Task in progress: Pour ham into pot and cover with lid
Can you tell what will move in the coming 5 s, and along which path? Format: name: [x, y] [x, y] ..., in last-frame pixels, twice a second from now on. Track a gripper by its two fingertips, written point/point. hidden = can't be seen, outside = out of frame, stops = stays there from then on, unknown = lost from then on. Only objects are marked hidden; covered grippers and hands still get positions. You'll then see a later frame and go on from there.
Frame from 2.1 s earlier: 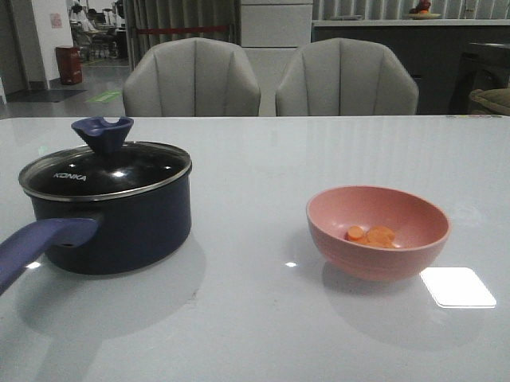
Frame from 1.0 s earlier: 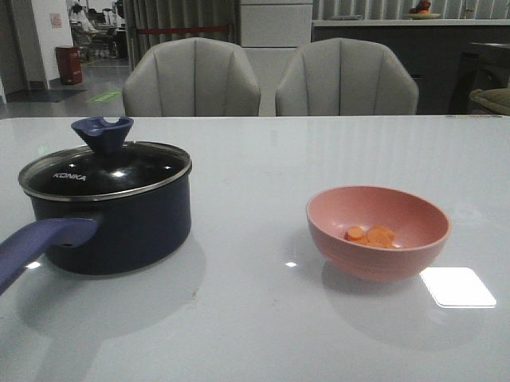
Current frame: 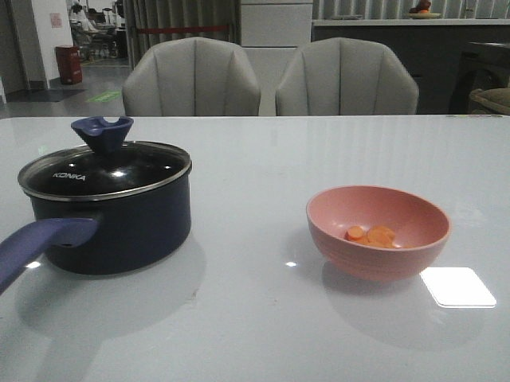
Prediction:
glass pot lid with blue knob: [105, 164] [105, 164] [105, 164] [105, 164] [105, 164] [105, 164] [105, 164] [105, 164] [103, 161] [79, 136] [50, 107]
robot's left gripper: outside outside outside outside [22, 72]/[85, 66] [95, 100]/[155, 96] [109, 127]/[165, 126] [109, 159]/[166, 160] [114, 159]/[156, 160] [104, 128]/[145, 132] outside/[22, 115]

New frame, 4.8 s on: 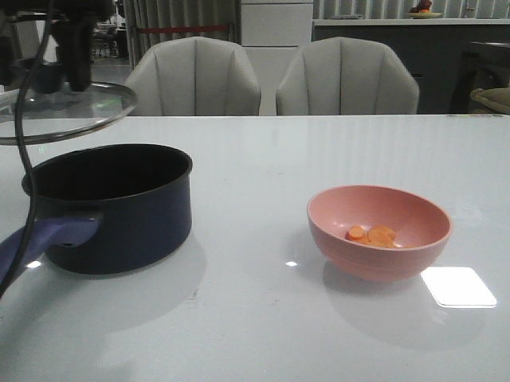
glass pot lid with blue knob: [50, 107] hidden hidden hidden [0, 237] stops
robot's left gripper: [58, 102]/[102, 104] outside outside outside outside outside outside outside stops

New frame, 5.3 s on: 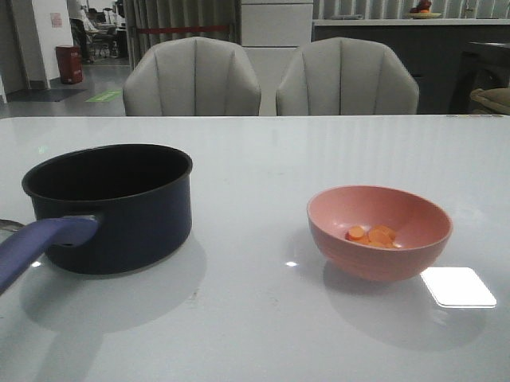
pink bowl: [379, 232] [379, 232] [378, 231] [320, 159] [186, 56] [110, 54] [85, 82] [88, 92] [119, 91] [221, 97] [362, 171]
orange ham slices: [372, 239] [372, 239] [372, 238] [316, 170] [186, 81] [116, 95] [101, 141] hidden hidden hidden hidden
robot's right gripper: outside [448, 158]/[494, 167] [412, 197]/[446, 203] [395, 134]/[410, 138] outside outside [126, 2]/outside outside [154, 25]/[171, 22] [271, 47]/[285, 46] [398, 131]/[413, 132]

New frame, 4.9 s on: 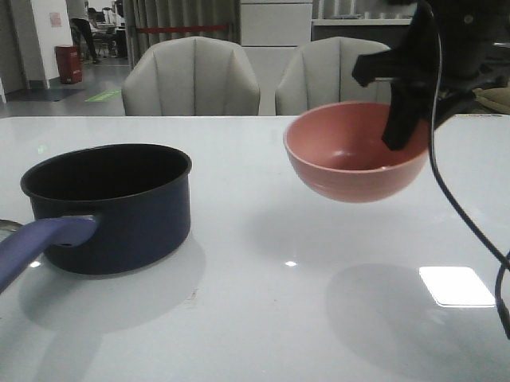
pink bowl: [357, 151] [364, 211] [363, 227] stops
robot's right gripper: [390, 108]/[405, 108] [392, 181]/[416, 181] [413, 72]/[445, 72] outside outside stops

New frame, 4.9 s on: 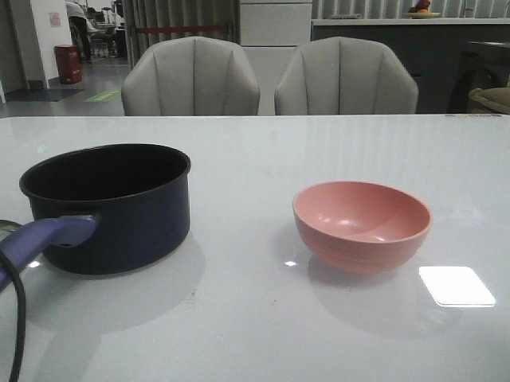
glass pot lid with blue knob: [0, 237] [0, 237] [0, 237] [0, 233] [0, 226] [0, 219] [1, 139] [74, 129] [98, 158] [104, 159] [104, 163]
robot's left gripper: outside outside outside outside outside outside outside [80, 128]/[123, 128] [107, 155]/[149, 156] [117, 160]/[158, 160] [116, 164]/[158, 165]

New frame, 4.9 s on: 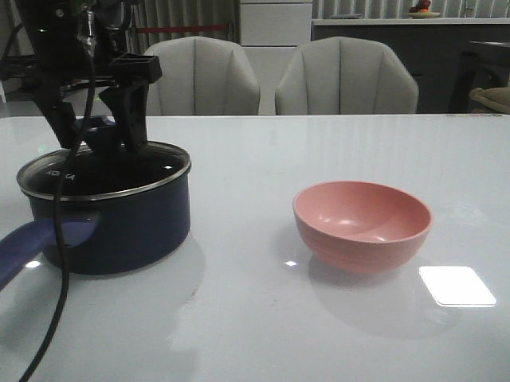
robot's left gripper: [117, 164]/[158, 165] [108, 157]/[161, 158] [72, 53]/[131, 49] outside outside stops

